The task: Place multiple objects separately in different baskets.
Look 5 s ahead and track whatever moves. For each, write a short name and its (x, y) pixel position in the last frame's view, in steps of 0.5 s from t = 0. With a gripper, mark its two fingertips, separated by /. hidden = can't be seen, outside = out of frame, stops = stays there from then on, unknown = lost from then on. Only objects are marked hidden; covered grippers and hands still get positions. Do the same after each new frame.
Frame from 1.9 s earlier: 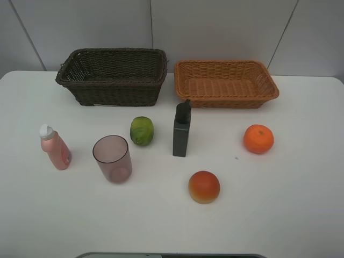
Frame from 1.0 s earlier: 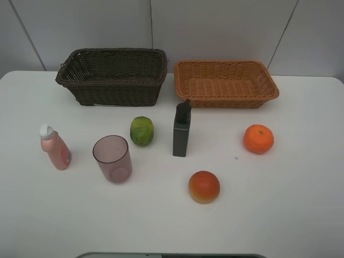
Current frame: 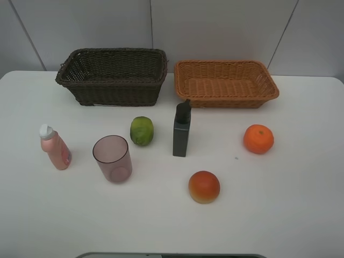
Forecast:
orange mandarin: (259, 139) (259, 139) (259, 139) (259, 139) (259, 139) (259, 139) (260, 139) (262, 139) (263, 139) (268, 136) (272, 108)
black robot gripper: outside (276, 121)/(319, 120) (259, 121)/(299, 120) (247, 124)/(286, 124) (244, 133)/(281, 134) (241, 141)/(277, 142) (241, 143)/(276, 143) (243, 143)/(276, 141) (244, 143)/(277, 141) (249, 141)/(282, 138) (251, 113)/(287, 108)

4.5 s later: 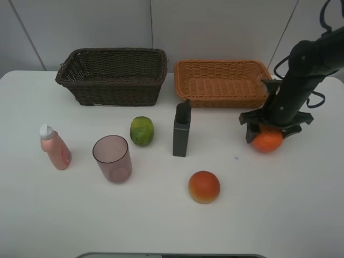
orange mandarin: (267, 138) (272, 109) (259, 88) (246, 68) (239, 70) (233, 75) (228, 80) stops
black robot gripper: (248, 142)/(281, 139) (251, 114)/(287, 109) (240, 93)/(273, 88) (229, 72)/(259, 67) (225, 70)/(254, 66) (221, 70)/(251, 68) (217, 70)/(248, 68) (222, 77)/(258, 71) (232, 107)/(272, 95) (226, 144)/(255, 128) (212, 180)/(228, 161)

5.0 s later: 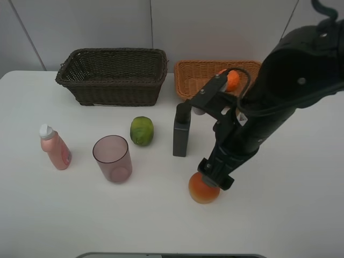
round golden-brown bun: (204, 187) (204, 187) (204, 187) (204, 187) (204, 187) (203, 189) (204, 187) (205, 185) (206, 183) (216, 167) (228, 122)
black robot gripper: (211, 183)/(226, 164) (206, 195)/(217, 173) (204, 207)/(212, 178) (203, 212)/(210, 180) (201, 214)/(209, 181) (199, 206)/(208, 178) (199, 204)/(209, 176) (200, 202)/(210, 174) (200, 200)/(211, 173) (210, 185)/(223, 157) (220, 137)/(238, 116)

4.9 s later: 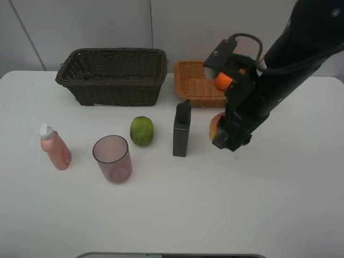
round golden-brown bun: (226, 128) (240, 91) (249, 75) (251, 76) (251, 79) (250, 84) (252, 81) stops
black robot gripper: (218, 145)/(235, 121) (229, 99)/(250, 87) (236, 79)/(260, 71) (238, 79)/(264, 73) (237, 80)/(264, 76) (230, 81)/(262, 77) (220, 86)/(252, 81) (208, 77)/(246, 69) (180, 83)/(225, 73) (157, 95)/(208, 88) (160, 103)/(209, 99)

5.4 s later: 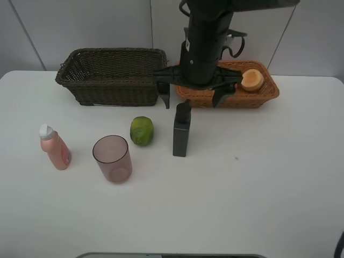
black rectangular bottle: (182, 129) (182, 129) (183, 129) (184, 130) (185, 127) (176, 100) (156, 55) (137, 35) (133, 52) (140, 66) (142, 73)
black robot gripper: (167, 108)/(214, 106) (162, 119)/(207, 119) (170, 125)/(198, 125) (175, 128)/(193, 128) (175, 127)/(194, 126) (166, 100)/(186, 98) (145, 53)/(165, 51) (127, 36)/(146, 34) (122, 55)/(140, 54) (130, 67)/(147, 66) (125, 60)/(153, 55)

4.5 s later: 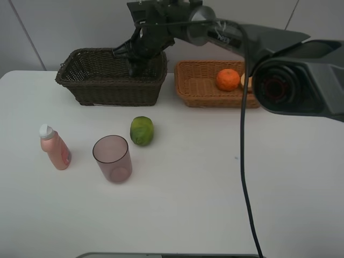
black rectangular bottle: (140, 66) (142, 73) (144, 78) (144, 78) (144, 78) (144, 78) hidden hidden hidden hidden hidden
black robot gripper: (130, 68)/(147, 67) (125, 61)/(152, 55) (120, 56)/(155, 47) (111, 61)/(150, 51) (108, 67)/(150, 56) (124, 83)/(167, 74) (131, 106)/(175, 102) (128, 117)/(170, 114) (126, 123)/(165, 121) (128, 127)/(166, 126) (130, 132)/(167, 130)

